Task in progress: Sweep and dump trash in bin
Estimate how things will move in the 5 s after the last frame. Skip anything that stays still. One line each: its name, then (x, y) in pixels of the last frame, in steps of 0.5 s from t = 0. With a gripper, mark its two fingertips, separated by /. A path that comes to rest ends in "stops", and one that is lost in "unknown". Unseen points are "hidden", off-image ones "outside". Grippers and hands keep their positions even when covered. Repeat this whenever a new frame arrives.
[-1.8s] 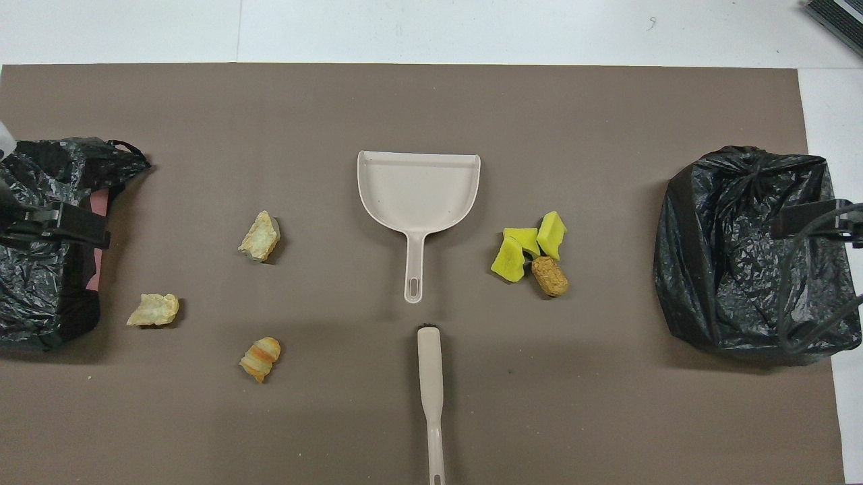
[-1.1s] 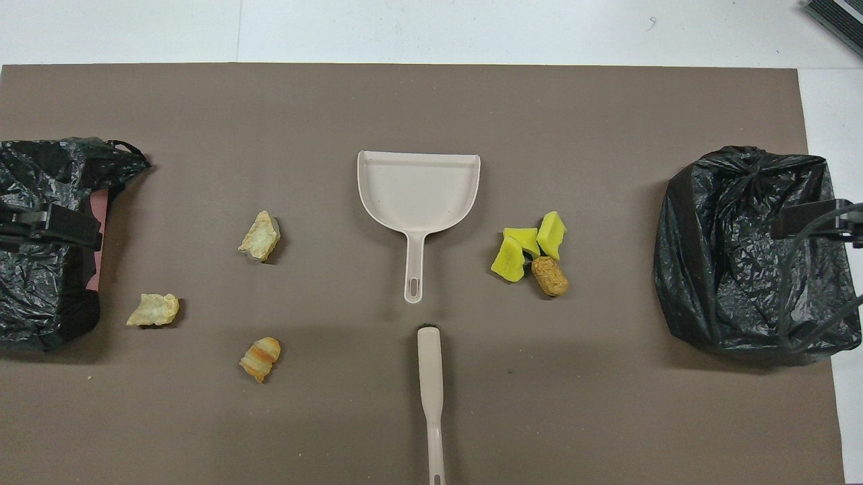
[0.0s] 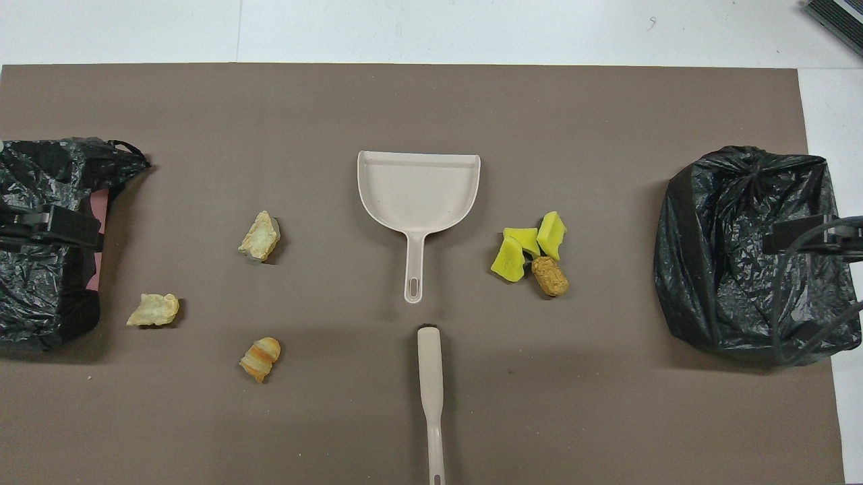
beige hand brush: (431, 401) (431, 401) (431, 401) (431, 401) (431, 401) (431, 401) (431, 401) (431, 401) (413, 401) (344, 387) (257, 322)
robot's left gripper: (94, 241)/(16, 243) (97, 244)/(20, 245) (104, 258)/(28, 259) (201, 285)/(135, 277) (320, 340)/(261, 329) (414, 390)/(360, 379) (453, 424)/(402, 411) (453, 438)/(405, 427) (430, 426)/(416, 424) (351, 404)/(336, 405) (270, 328)/(255, 332)
robot's right gripper: (845, 252)/(769, 244) (843, 254)/(767, 247) (841, 256)/(765, 249) (841, 256)/(765, 249) (842, 257)/(767, 249) (842, 257)/(766, 250) (842, 260)/(767, 252) (842, 261)/(767, 253) (842, 262)/(767, 253) (840, 262)/(766, 254) (764, 268)/(691, 263)

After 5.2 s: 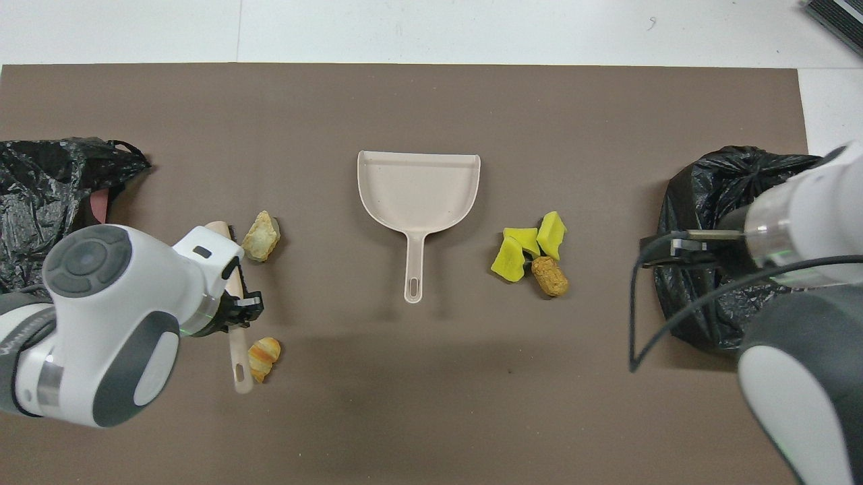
beige hand brush: (231, 302) (164, 304) (121, 319) (116, 326) (116, 327) (100, 342) (151, 331) (180, 315) (202, 288) (222, 270) (228, 267)
pale triangular bread piece: (260, 237) (260, 237) (260, 237) (260, 237) (260, 237) (260, 237) (260, 237) (260, 237) (268, 230) (281, 221) (286, 218)
pale ragged bread piece: hidden hidden (154, 310) (154, 310) (154, 310) (154, 310) (183, 300) (205, 288) (229, 265) (251, 248) (256, 245)
robot's left gripper: (243, 319)/(228, 323) (172, 320)/(157, 326) (134, 333)/(118, 339) (127, 340)/(111, 347) (128, 342)/(112, 348) (113, 360)/(97, 365) (166, 352)/(151, 356) (195, 330)/(181, 333) (209, 313)/(195, 315) (236, 287)/(223, 288) (237, 286)/(224, 288)
robot's right gripper: (713, 265)/(642, 259) (549, 258)/(489, 248) (456, 270)/(405, 258) (438, 277)/(390, 267) (433, 290)/(394, 282) (418, 280)/(412, 278) (422, 283)/(416, 282) (437, 286)/(405, 280) (440, 272)/(408, 266) (433, 267)/(416, 265) (471, 272)/(453, 278)

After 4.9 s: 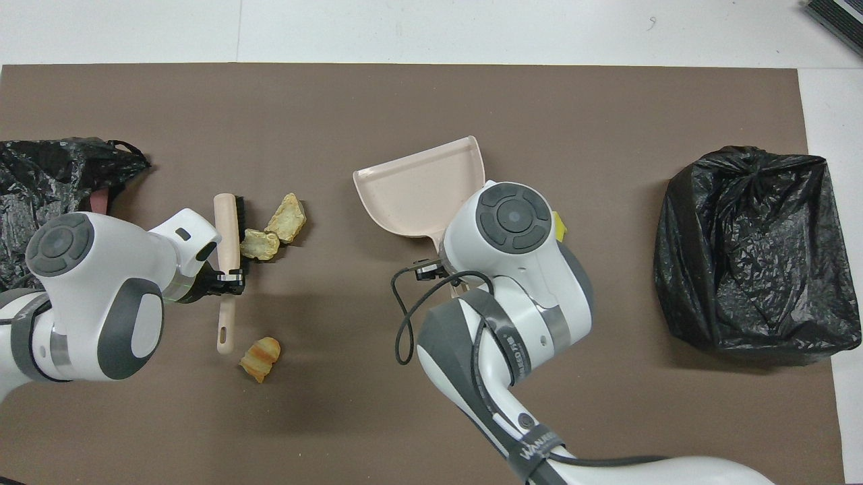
beige dustpan: (426, 201) (415, 267) (392, 300) (380, 303) stops
beige hand brush: (228, 267) (228, 267) (228, 267) (249, 270) (301, 297) (323, 311) (289, 260) (279, 245) (293, 287) (304, 317) (243, 335)
pale triangular bread piece: (286, 218) (286, 218) (286, 218) (300, 213) (330, 210) (341, 209) (342, 207) (344, 212) (364, 237) (380, 249) (371, 253)
pale ragged bread piece: (256, 245) (256, 245) (256, 245) (278, 245) (335, 272) (375, 294) (382, 298) (383, 296) (384, 295) (392, 299) (390, 301)
robot's left gripper: (237, 286)/(224, 288) (236, 286)/(223, 288) (236, 286)/(223, 288) (253, 289)/(239, 290) (306, 315)/(294, 311) (324, 344)/(312, 338) (281, 283)/(269, 277) (271, 258)/(260, 251) (281, 305)/(272, 296) (298, 340)/(289, 329) (234, 353)/(221, 347)
robot's right gripper: (461, 268)/(443, 272) (496, 295)/(487, 311) (469, 310)/(464, 328) (455, 322)/(449, 339) stops

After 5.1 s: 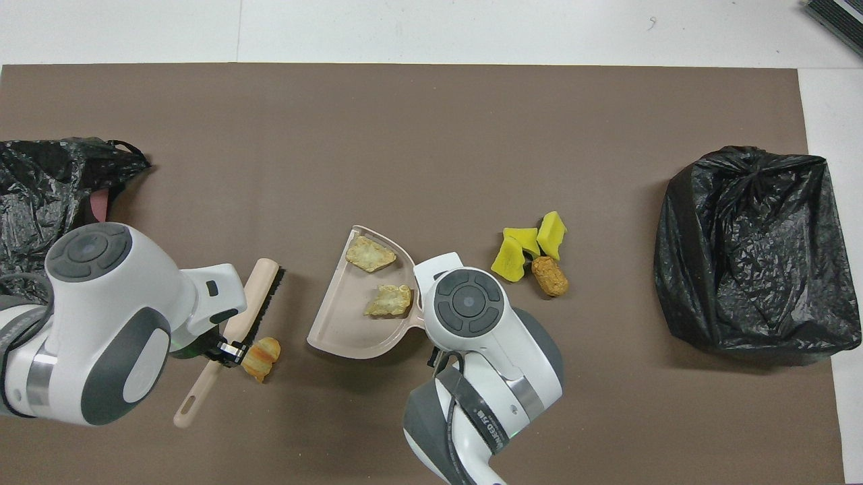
beige dustpan: (376, 298) (382, 304) (382, 304) (382, 304) (382, 304) (382, 304) (422, 279) (503, 224) (657, 201) (806, 237) (850, 267)
beige hand brush: (233, 338) (220, 367) (263, 365) (326, 340) (352, 316) (310, 287) (293, 291) (329, 325) (378, 380) stops
pale triangular bread piece: (369, 253) (367, 261) (367, 261) (373, 263) (390, 268) (386, 270) (421, 246) (506, 189) (651, 163) (808, 198) (824, 230)
pale ragged bread piece: (390, 302) (394, 304) (394, 304) (395, 303) (393, 300) (374, 303) (405, 278) (483, 221) (627, 199) (781, 237) (812, 272)
orange-striped bread piece: (260, 358) (261, 358) (282, 347) (321, 327) hidden (343, 334) (374, 309) (446, 252) (588, 230) (746, 272) (790, 310)
robot's left gripper: (229, 359)/(215, 354) (225, 388)/(210, 390) (270, 383)/(256, 387) (342, 355)/(329, 357) (376, 336)/(362, 338) (329, 304)/(315, 307) (292, 304)/(278, 307) (339, 343)/(325, 345) (387, 397)/(373, 399) (384, 377)/(343, 384) (308, 273)/(256, 285)
robot's right gripper: (453, 323)/(447, 339) (461, 315)/(458, 332) (461, 315)/(458, 332) (463, 314)/(459, 331) (463, 315)/(459, 332) (463, 314)/(459, 332) (492, 294)/(487, 312) (595, 250)/(587, 269) (754, 232)/(747, 252) outside outside

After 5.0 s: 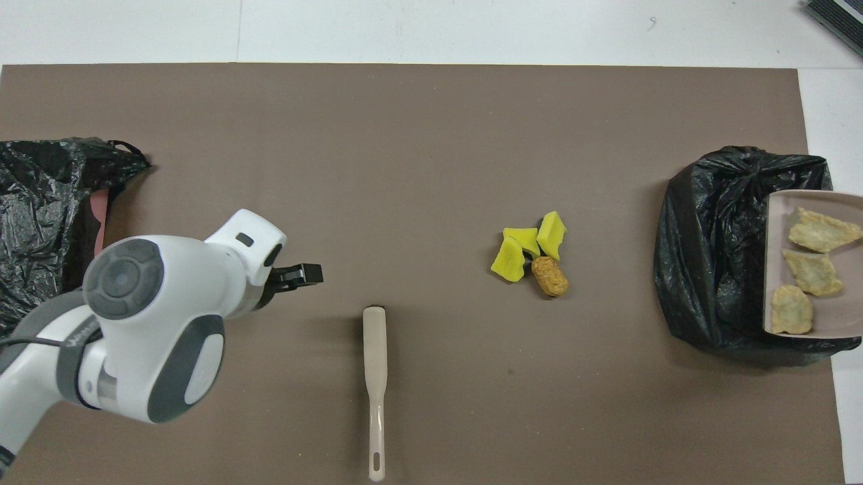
beige dustpan: (850, 267) (850, 267) (856, 267) (845, 275) (763, 259) (637, 209) (520, 185) (433, 183) (380, 190) stops
pale triangular bread piece: (824, 230) (794, 240) (762, 249) (752, 252) hidden (752, 252) stops
pale ragged bread piece: (812, 272) (799, 277) (787, 280) hidden hidden hidden (783, 280) stops
orange-striped bread piece: (790, 310) (775, 313) (751, 311) (743, 310) hidden (743, 310) stops
robot's left gripper: (308, 273)/(256, 285) (223, 225)/(168, 227) (153, 215)/(89, 213) (126, 222)/(55, 221) (124, 228)/(52, 226) (125, 232)/(52, 230) (126, 232)/(54, 230) (127, 233)/(55, 230) (126, 234)/(54, 231) (127, 234)/(54, 232) (162, 225)/(94, 220)
robot's right gripper: outside outside outside outside outside (724, 268)/(707, 285) (549, 260)/(528, 264) (435, 245)/(416, 245) (384, 249)/(367, 248) (395, 262)/(368, 261) (406, 320)/(352, 323)

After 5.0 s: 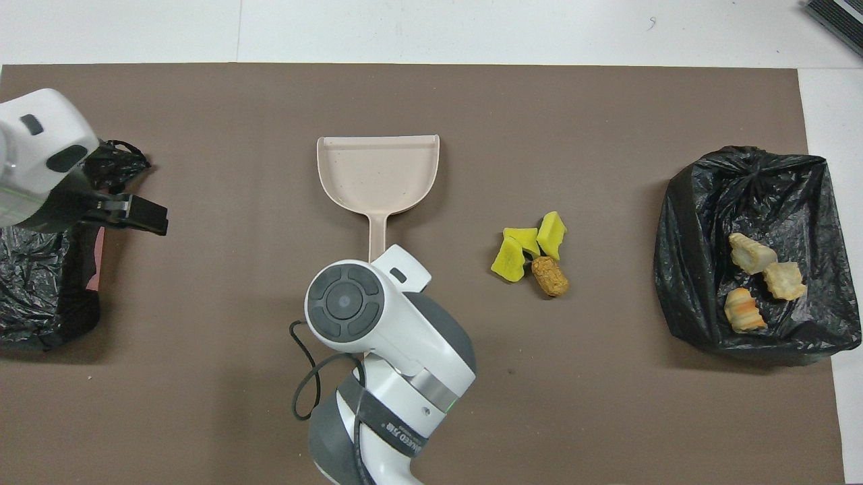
beige dustpan: (378, 190) (378, 190) (378, 190) (378, 190) (376, 187) (363, 171) (349, 176) (364, 234) (413, 264) (425, 279) (422, 275)
beige hand brush: (376, 385) (376, 385) (376, 385) (379, 385) (397, 375) (463, 331) (547, 282) (601, 267) (577, 284) (504, 308) (481, 294)
yellow sponge scrap: (508, 261) (508, 261) (508, 261) (508, 261) (508, 261) (508, 261) (508, 261) (508, 261) (507, 261) (432, 293) (414, 298)
yellow sponge scrap: (522, 240) (522, 240) (522, 240) (522, 240) (522, 240) (522, 240) (522, 240) (521, 240) (518, 241) (433, 269) (418, 269)
yellow sponge scrap: (550, 234) (550, 234) (550, 234) (550, 234) (550, 234) (550, 234) (550, 234) (549, 236) (542, 241) (471, 261) (441, 253)
brown nugget: (549, 276) (549, 276) (549, 276) (549, 276) (549, 276) (549, 276) (549, 276) (548, 276) (543, 278) (478, 310) (456, 309)
robot's left gripper: (162, 225)/(94, 220) (294, 215)/(236, 212) (372, 218)/(319, 219) (395, 239)/(346, 242) (384, 244)/(367, 245) (348, 222)/(332, 219) (298, 226)/(286, 214) (292, 265)/(286, 249) (342, 285)/(338, 268) (355, 300)/(352, 283) (355, 299)/(351, 282)
robot's right gripper: (406, 320)/(352, 323) (408, 413)/(355, 420) (409, 436)/(359, 443) (390, 434)/(376, 436) (405, 425)/(391, 427) (474, 383)/(458, 384) (568, 322)/(553, 323) (631, 305)/(617, 310) (603, 326)/(590, 331) (526, 349)/(514, 354) (502, 342)/(488, 345)

